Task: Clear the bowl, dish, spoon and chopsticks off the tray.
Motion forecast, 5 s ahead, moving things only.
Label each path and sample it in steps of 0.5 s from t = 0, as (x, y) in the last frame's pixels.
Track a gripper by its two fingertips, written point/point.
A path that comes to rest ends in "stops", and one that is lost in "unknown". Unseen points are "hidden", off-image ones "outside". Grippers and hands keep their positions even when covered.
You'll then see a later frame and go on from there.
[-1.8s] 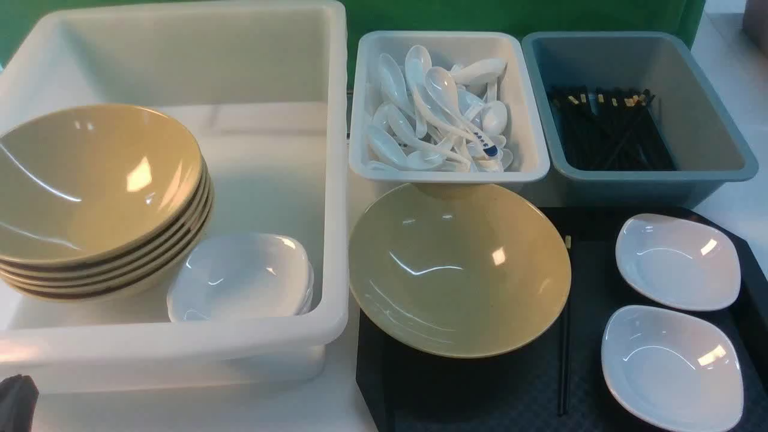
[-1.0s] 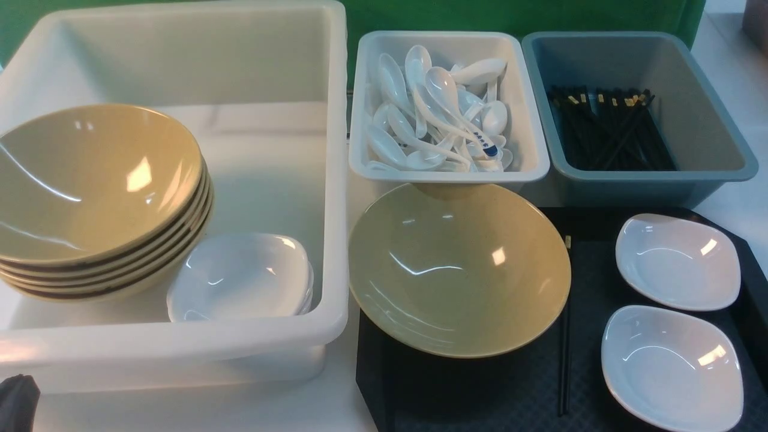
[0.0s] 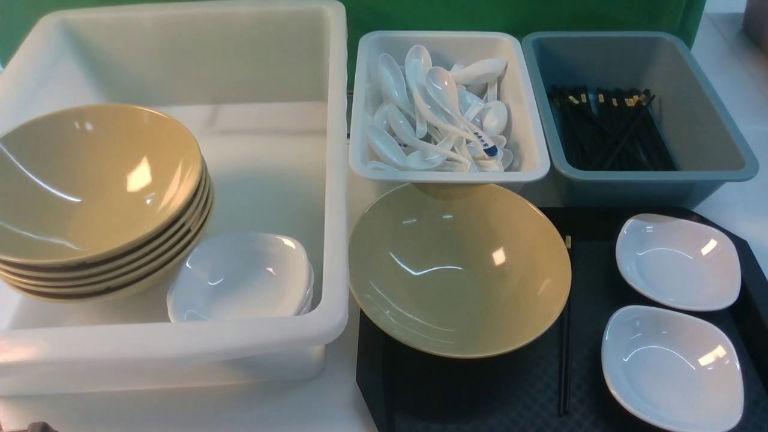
robot's left gripper: outside outside outside (2, 362)/(2, 361) (23, 391)/(23, 391) (23, 391)/(23, 391) outside outside outside (190, 95)/(191, 95) (508, 222)/(509, 222)

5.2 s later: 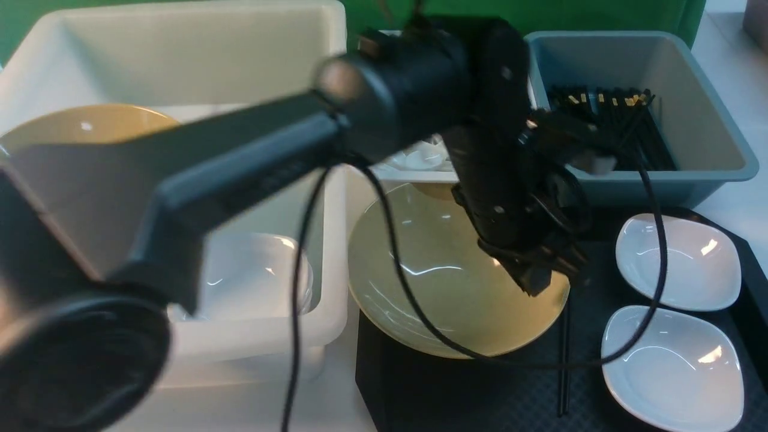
large tan bowl: (460, 269) (486, 277) (515, 288) (521, 287) (521, 283) (435, 248) (221, 167) (90, 136) (83, 178) stops
robot's left gripper: (534, 283)/(534, 283) (544, 278)/(544, 278) (606, 280)/(607, 280) (442, 201)/(469, 221) (459, 236)/(464, 239) (474, 150)/(475, 150) outside outside outside (69, 91)/(69, 91) (64, 285)/(64, 285)
robot's right gripper: outside outside outside outside outside outside outside outside outside (747, 385)/outside (687, 386)/(735, 386)

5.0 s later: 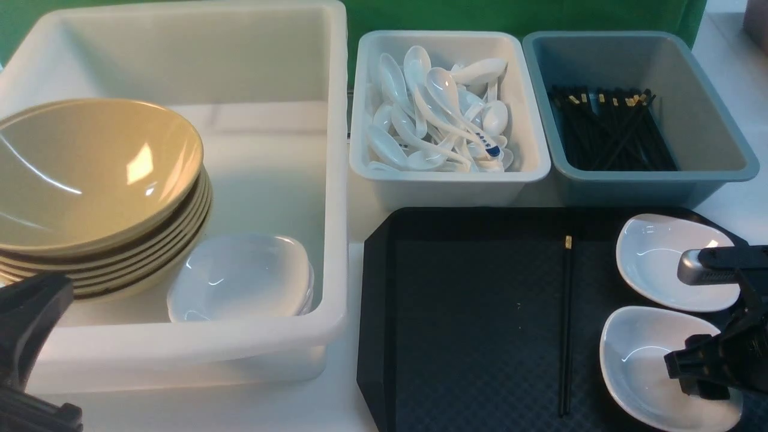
small white dish: (671, 370) (677, 300) (347, 167) (265, 245) (239, 275) stops
small white dish: (678, 263) (678, 263) (678, 263) (678, 263) (678, 263) (675, 265) (662, 276) (662, 276) (483, 261) (305, 246) (239, 265)
robot's left gripper: (64, 285)/(64, 285) (37, 261)/(37, 262) (37, 261)/(37, 261) (42, 266)/(43, 266) (46, 269)/(46, 269) (52, 267)/(52, 267) (54, 268)/(54, 268) (59, 273)/(59, 273) (53, 269)/(53, 269) (46, 260)/(46, 260) (56, 269)/(57, 269)
robot's right gripper: (687, 386)/(735, 386) (724, 288)/(731, 287) (417, 128)/(422, 126) (270, 202)/(290, 190) (501, 213)/(511, 206) (657, 296)/(660, 296) (676, 268)/(701, 269) (682, 296)/(714, 302) (654, 166)/(660, 166) (321, 163)/(326, 160) (337, 186)/(363, 177)

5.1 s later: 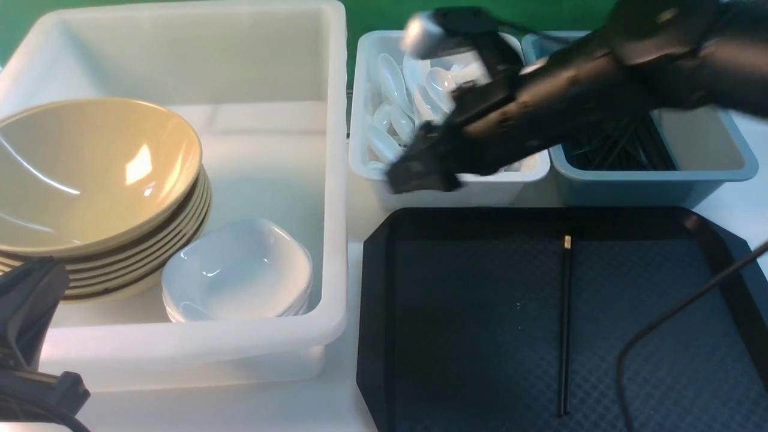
pair of black chopsticks: (565, 325) (565, 325) (565, 325) (590, 345) (608, 350) (620, 346) (626, 314) (633, 256) (646, 65) (629, 118) (617, 134)
robot's left gripper: (56, 269)/(57, 269) (56, 269)/(57, 269) (56, 269)/(57, 269) (56, 269)/(57, 269) (56, 269)/(57, 269) (57, 270)/(58, 270) (59, 271)/(59, 271) (58, 271)/(58, 271) (42, 257)/(42, 257) stops
robot's right gripper: (379, 185)/(404, 176) (588, 292)/(611, 287) (559, 293)/(592, 291) (572, 330)/(580, 324) (606, 286)/(609, 284) (572, 324)/(597, 308) (575, 330)/(584, 323) (595, 245)/(604, 237) outside outside outside

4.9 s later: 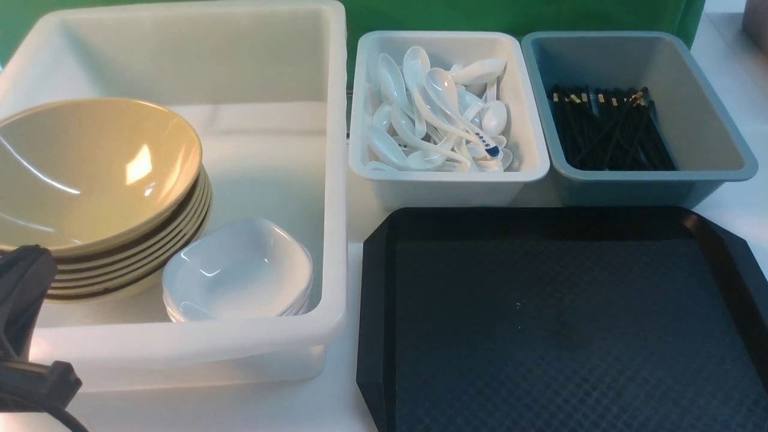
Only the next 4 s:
robot's left gripper: (43, 257)/(43, 257) (43, 257)/(43, 258) (56, 269)/(56, 269) (61, 274)/(61, 274) (61, 274)/(61, 274) (37, 329)/(37, 329) (43, 389)/(43, 389) stops
robot's right gripper: outside (761, 359)/(765, 357) outside outside stops

